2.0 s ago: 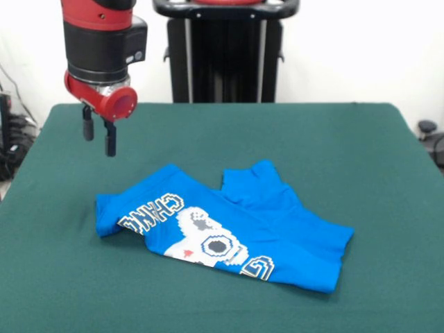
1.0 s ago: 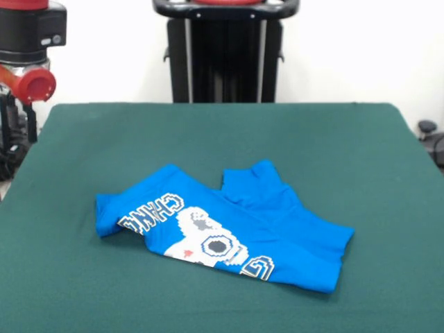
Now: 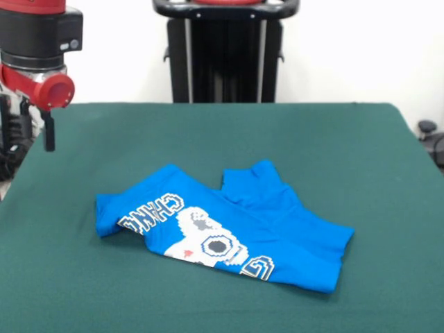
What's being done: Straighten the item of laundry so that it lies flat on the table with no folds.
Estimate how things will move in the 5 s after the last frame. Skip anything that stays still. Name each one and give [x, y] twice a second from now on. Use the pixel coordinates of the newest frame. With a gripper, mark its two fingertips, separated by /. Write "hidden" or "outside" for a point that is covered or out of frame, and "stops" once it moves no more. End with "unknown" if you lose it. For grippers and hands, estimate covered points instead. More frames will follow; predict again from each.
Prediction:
gripper: [47, 150]/[31, 140] [64, 154]/[47, 144] [93, 158]/[73, 148] [108, 157]/[88, 148] [117, 156]/[96, 147] [128, 157]/[108, 147] [139, 155]/[119, 146] [155, 156]/[134, 146] [168, 156]/[147, 146] [169, 160]/[149, 150] [172, 165]/[152, 155]

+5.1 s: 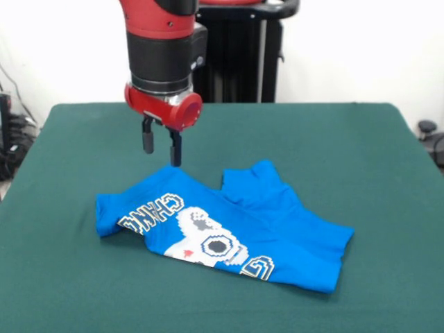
gripper: [173, 166]/[154, 156] [180, 173]/[162, 162] [183, 178]/[165, 168] [182, 179]/[165, 169] [181, 179]/[164, 169] [176, 179]/[158, 169] [169, 181]/[152, 171] [166, 185]/[149, 175] [165, 186]/[148, 176] [165, 185]/[148, 175] [172, 179]/[155, 169]

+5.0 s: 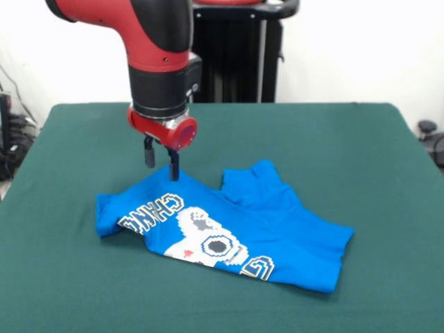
gripper: [172, 179]/[155, 169] [172, 174]/[156, 163] [156, 169]/[142, 158] [158, 172]/[144, 162] [160, 174]/[146, 164] [160, 174]/[146, 164] [152, 171]/[137, 161] [148, 162]/[133, 152] stops

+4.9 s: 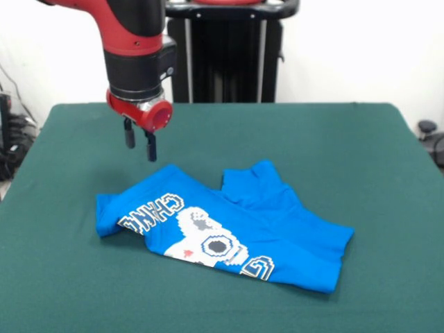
gripper: [149, 160]/[135, 150] [154, 161]/[138, 151] [163, 159]/[147, 149] [159, 161]/[142, 150] [152, 162]/[135, 151] [150, 166]/[133, 155] [157, 170]/[139, 159] [159, 171]/[140, 160] [157, 174]/[139, 162] [158, 175]/[140, 164] [165, 177]/[147, 166]

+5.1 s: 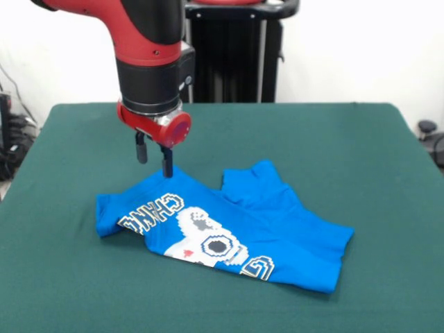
gripper: [165, 177]/[147, 166] [166, 178]/[148, 167] [172, 179]/[154, 168] [176, 180]/[157, 169] [174, 181]/[156, 170] [173, 181]/[155, 170] [173, 181]/[155, 170] [173, 183]/[155, 172] [173, 187]/[155, 176] [180, 193]/[163, 182] [191, 188]/[174, 177]

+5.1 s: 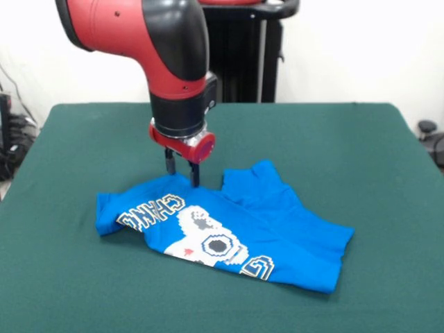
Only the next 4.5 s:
gripper: [193, 186]/[176, 175] [189, 185]/[172, 175] [177, 184]/[161, 173] [169, 183]/[153, 172] [169, 183]/[154, 172] [164, 179]/[159, 175] [161, 177]/[161, 177] stops

